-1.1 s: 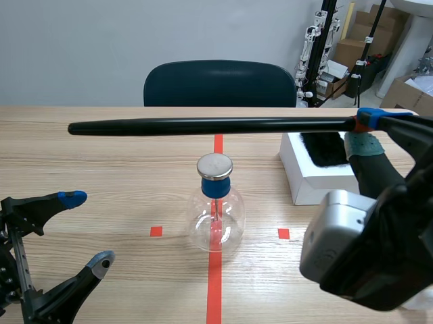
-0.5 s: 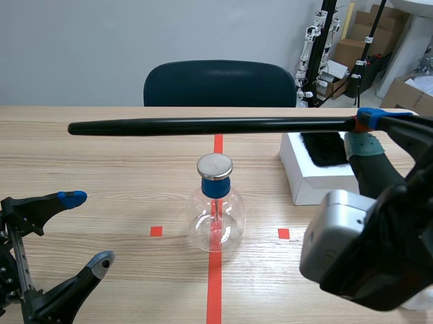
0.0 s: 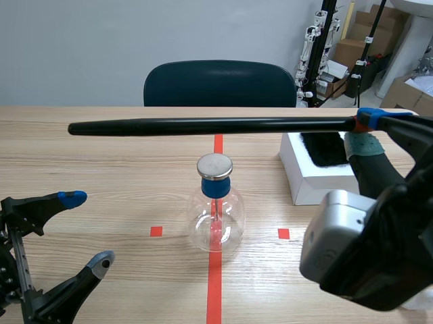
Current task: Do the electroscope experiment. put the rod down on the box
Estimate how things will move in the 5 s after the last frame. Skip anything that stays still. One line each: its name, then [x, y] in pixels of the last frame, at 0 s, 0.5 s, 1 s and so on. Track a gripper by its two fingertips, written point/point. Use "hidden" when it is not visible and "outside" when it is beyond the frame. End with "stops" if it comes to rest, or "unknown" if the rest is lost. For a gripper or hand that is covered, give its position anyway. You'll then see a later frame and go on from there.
black rod: [231, 126] [264, 165] [287, 200] [299, 248] [309, 258] [308, 278] [307, 287] [303, 291] [299, 293] [299, 287] [299, 287]
robot's right gripper: [357, 127]/[364, 115] [361, 175]/[364, 166] [368, 206]/[369, 196] [385, 245]/[384, 235] [384, 260]/[382, 251] [379, 279]/[376, 271] [375, 288]/[373, 280] [371, 290]/[368, 282] [372, 300]/[364, 273] outside/[358, 251] [379, 323]/[358, 249]

